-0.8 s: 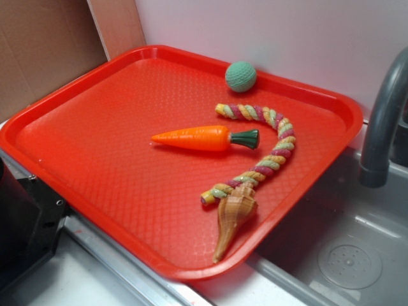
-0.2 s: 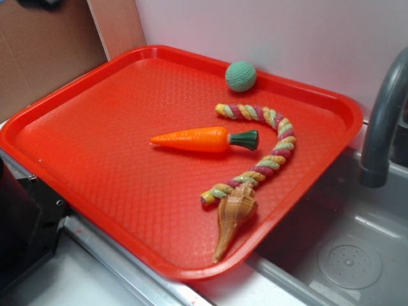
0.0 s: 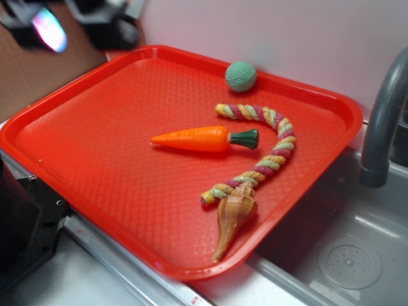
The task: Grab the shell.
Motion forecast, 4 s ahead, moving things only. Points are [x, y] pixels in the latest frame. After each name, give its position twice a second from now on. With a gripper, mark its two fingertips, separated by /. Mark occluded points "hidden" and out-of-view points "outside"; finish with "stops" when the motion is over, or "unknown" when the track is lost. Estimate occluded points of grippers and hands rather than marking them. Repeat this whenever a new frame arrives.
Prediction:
brown spiral shell: [235, 217] [235, 217] [235, 217] [235, 217] [244, 221] [229, 221] [215, 222] [217, 219] [206, 195]
multicolored twisted rope: [256, 151] [256, 151] [256, 151] [256, 151] [258, 152] [257, 152] [256, 152] [260, 150] [264, 146]
black robot gripper: [56, 50]/[101, 48] [138, 116]/[184, 118] [182, 175]/[228, 183] [189, 183]/[235, 190] [226, 206]/[281, 208] [206, 213]/[254, 220] [186, 219]/[226, 231] [196, 211]/[230, 224] [196, 186]/[224, 198]

